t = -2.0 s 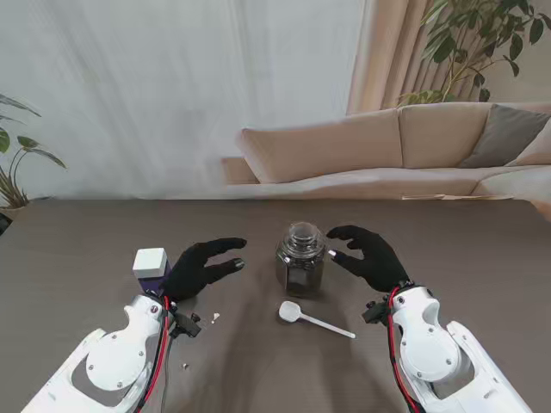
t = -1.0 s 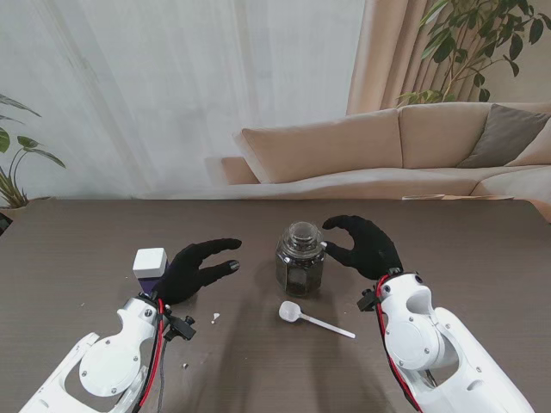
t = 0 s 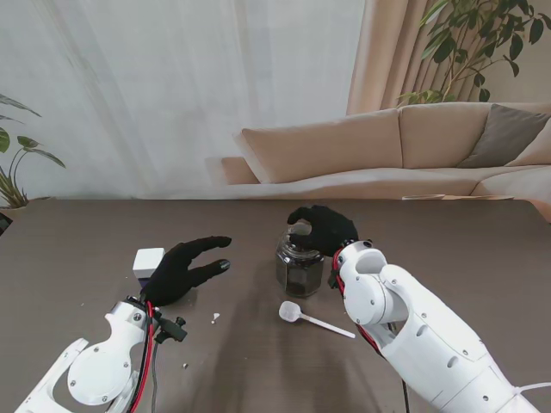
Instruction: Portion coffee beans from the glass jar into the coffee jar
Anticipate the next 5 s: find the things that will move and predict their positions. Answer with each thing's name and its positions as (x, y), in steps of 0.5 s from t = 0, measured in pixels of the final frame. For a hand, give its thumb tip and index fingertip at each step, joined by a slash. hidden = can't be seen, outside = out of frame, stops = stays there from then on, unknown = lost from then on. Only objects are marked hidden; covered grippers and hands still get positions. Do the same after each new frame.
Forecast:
glass jar of coffee beans: (300, 267) (299, 269) (297, 269) (290, 270) (271, 274) (253, 282) (248, 288) stops
clear glass lid: (303, 238) (302, 240) (299, 240) (290, 241) (270, 245) (250, 253) (245, 261) stops
left hand: (229, 264)/(231, 241) (228, 265)/(230, 242) (226, 266)/(229, 243) (225, 266)/(227, 245) (222, 266)/(225, 245) stops
right hand: (289, 237)/(288, 222) (289, 244)/(284, 226) (287, 246)/(281, 228) (278, 247)/(273, 228) (258, 251)/(252, 233) (239, 261)/(231, 243) (235, 271)/(225, 251) (234, 277)/(222, 253) (231, 268)/(220, 240) (239, 271)/(229, 246) (240, 278)/(225, 251)

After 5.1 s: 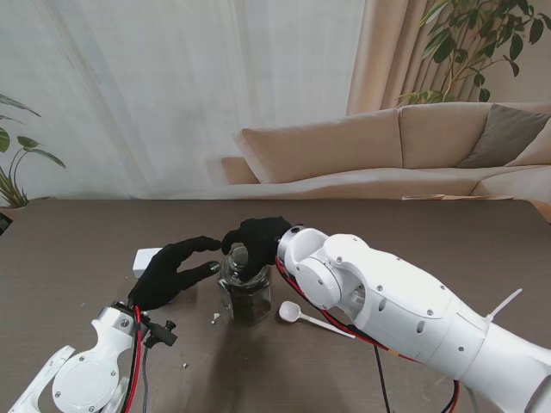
clear glass lid: (244, 263) (244, 263) (244, 263) (244, 263) (244, 262) (245, 253) (258, 235) (296, 234) (326, 252) (337, 264) (337, 268)
right hand: (240, 279)/(225, 252) (241, 275)/(225, 252) (242, 276)/(224, 253) (241, 276)/(224, 254) (237, 274)/(226, 251) (234, 264)/(228, 239) (246, 244)/(246, 219) (282, 243)/(284, 220) (311, 262)/(314, 239) (323, 273)/(325, 251) (326, 276)/(325, 255)

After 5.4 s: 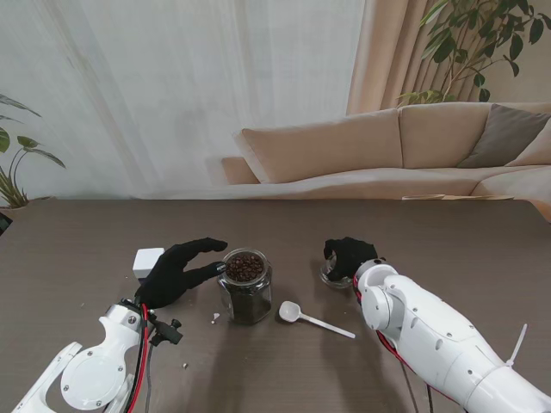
left hand: (226, 267)/(227, 245) (225, 268)/(227, 246) (224, 268)/(227, 246) (226, 268)/(229, 246) (227, 268)/(230, 246) (228, 267)/(231, 244) (221, 268)/(219, 230) (170, 272)/(149, 217) (143, 284)/(109, 243) (143, 295)/(112, 259) (154, 296)/(129, 261)
right hand: (328, 278)/(325, 258) (326, 272)/(323, 252) (319, 257)/(321, 237) (308, 246)/(307, 226) (301, 259)/(297, 236) (303, 276)/(300, 253) (305, 276)/(301, 253) (304, 278)/(300, 255) (301, 281)/(298, 259) stops

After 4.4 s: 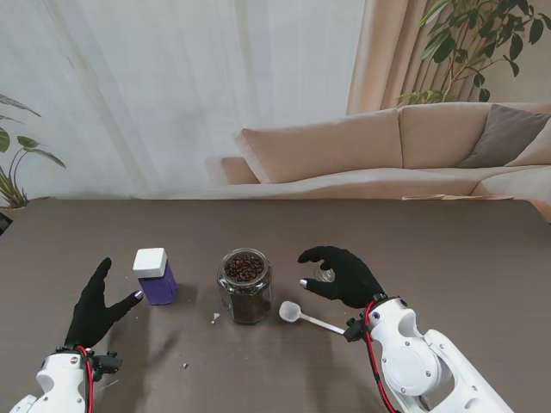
purple square jar: (158, 282) (158, 282) (158, 282) (158, 282) (161, 276) (169, 269) (178, 261) (194, 246) (217, 238) (235, 241) (240, 244)
white square cap: (150, 262) (150, 262) (150, 262) (150, 262) (154, 256) (165, 246) (176, 236) (192, 219) (218, 208) (242, 214) (249, 219)
left hand: (142, 294)/(109, 259) (152, 296)/(127, 261) (160, 294)/(136, 259) (164, 289)/(140, 255) (167, 282)/(146, 255) (176, 274)/(156, 250) (186, 266)/(165, 242) (201, 251)/(180, 226) (222, 245)/(203, 215) (239, 251)/(223, 214) (245, 256)/(230, 216)
right hand: (301, 282)/(298, 261) (301, 283)/(299, 263) (300, 284)/(299, 264) (301, 284)/(300, 264) (300, 285)/(298, 266) (301, 284)/(299, 265) (303, 282)/(301, 264) (306, 275)/(304, 258) (307, 258)/(305, 241) (299, 234)/(298, 212) (273, 226)/(274, 192)

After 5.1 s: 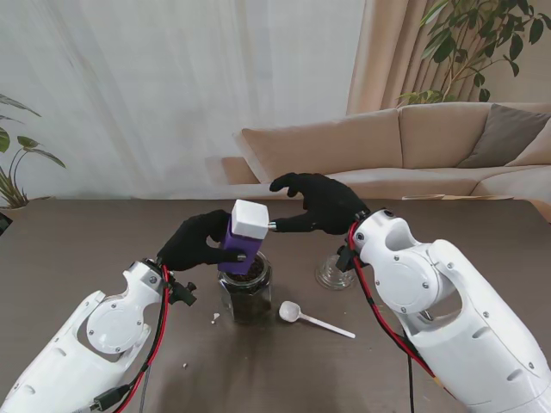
right hand: (269, 225)/(270, 189) (251, 230)/(253, 191) (260, 228)/(242, 193) (263, 224)/(239, 195) (246, 221)/(255, 196) (245, 234)/(248, 202) (251, 231)/(243, 195) (236, 222)/(254, 193) (230, 229)/(259, 203) (236, 224)/(267, 205) (226, 223)/(260, 206)

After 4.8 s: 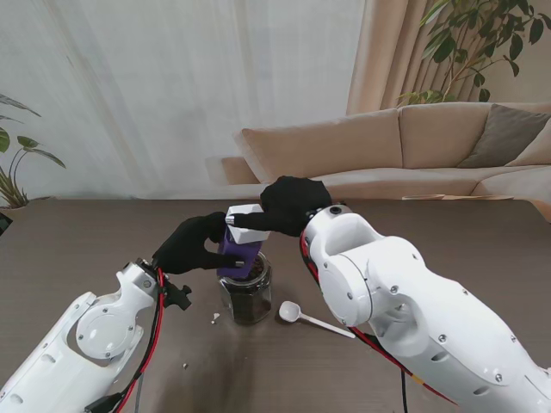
white square cap: (249, 224) (249, 227) (249, 225) (250, 225) (251, 225) (250, 225) (251, 225) (250, 222) (252, 216) (291, 225) (330, 234)
right hand: (226, 219)/(261, 205) (225, 231)/(258, 207) (249, 239)/(244, 204) (262, 246)/(238, 204) (240, 210)/(264, 194) (226, 225)/(260, 206) (241, 243)/(253, 204) (241, 247)/(247, 201) (244, 241)/(253, 192) (284, 249)/(291, 202) (324, 257)/(328, 211)

